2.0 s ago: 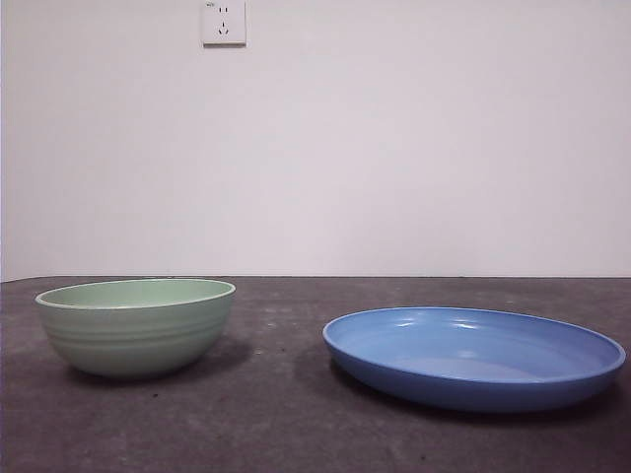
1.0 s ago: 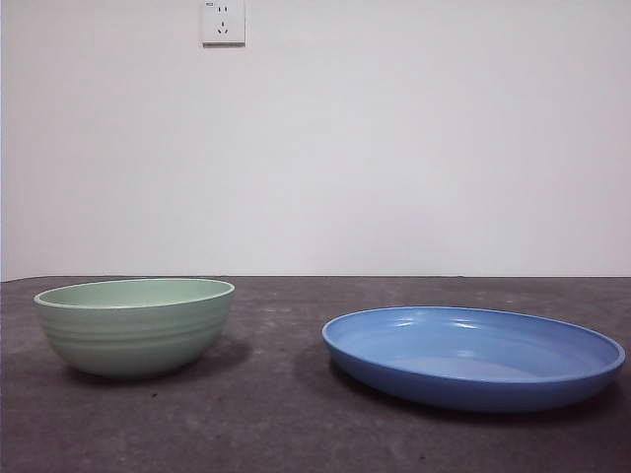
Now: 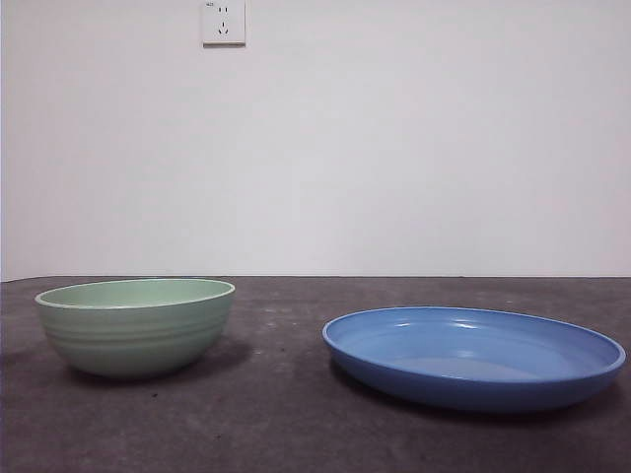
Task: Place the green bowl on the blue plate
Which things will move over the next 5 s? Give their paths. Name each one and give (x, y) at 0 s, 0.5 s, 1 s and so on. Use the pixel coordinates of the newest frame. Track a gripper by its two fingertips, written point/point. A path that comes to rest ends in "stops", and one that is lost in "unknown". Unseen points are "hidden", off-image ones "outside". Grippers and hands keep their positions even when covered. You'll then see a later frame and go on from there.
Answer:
green bowl: (135, 328) (135, 328) (135, 328) (135, 328) (135, 328) (135, 328) (135, 328) (135, 328) (135, 328) (139, 327) (146, 306)
left gripper: outside outside outside outside outside outside (84, 106)/(0, 158) (110, 263)/(0, 301) (120, 308)/(12, 341) (86, 314)/(43, 323) (81, 298)/(63, 298)

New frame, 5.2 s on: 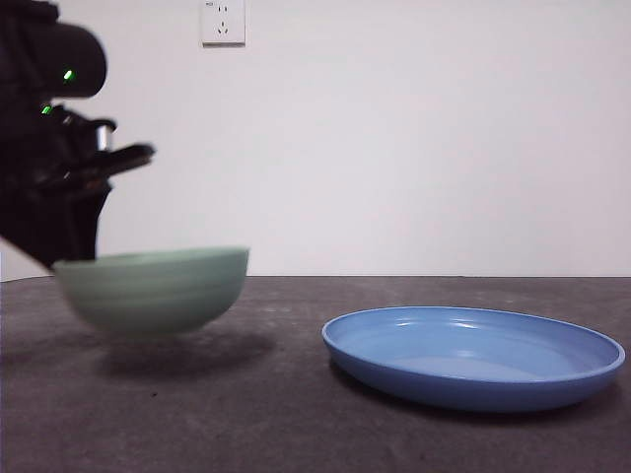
green bowl: (151, 292) (265, 174) (403, 237) (456, 304) (462, 317) (459, 324) stops
left gripper: (87, 284)/(69, 285) (202, 171)/(188, 174) (332, 230)/(320, 234) (375, 286)/(362, 287) (384, 291)/(370, 293) (415, 286)/(350, 293) (411, 148)/(316, 180) outside outside outside outside

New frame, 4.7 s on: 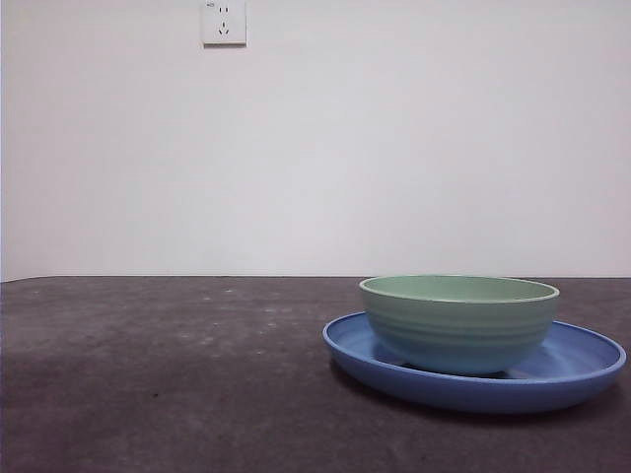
green bowl: (458, 325) (458, 325) (458, 325) (458, 325) (458, 325) (458, 325) (457, 321) (388, 298) (299, 283) (290, 310) (284, 329)
blue plate: (473, 359) (473, 359) (473, 359) (473, 359) (473, 359) (473, 359) (473, 354) (401, 332) (306, 318) (297, 347) (290, 368)
right gripper: outside outside (531, 93)/(629, 188) (549, 196)/(629, 281) (555, 278)/(618, 333) (556, 332)/(586, 350) (557, 345)/(570, 350) (490, 319)/(504, 323) (405, 304)/(421, 308) (395, 326)/(423, 335) (400, 300)/(437, 319)

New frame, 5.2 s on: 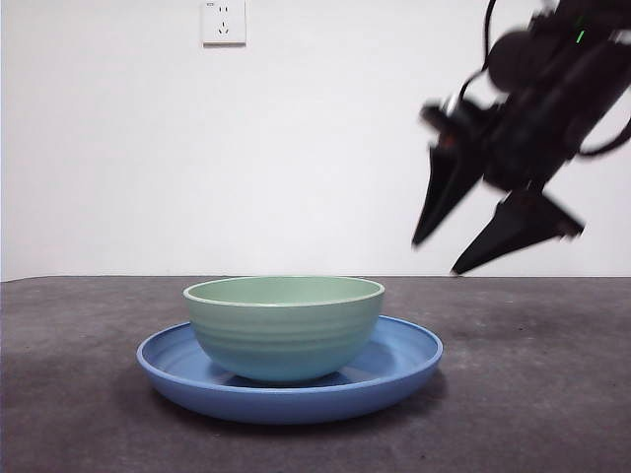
right gripper: (415, 245)/(455, 273) (475, 47)/(557, 132) outside outside outside outside outside outside outside outside outside

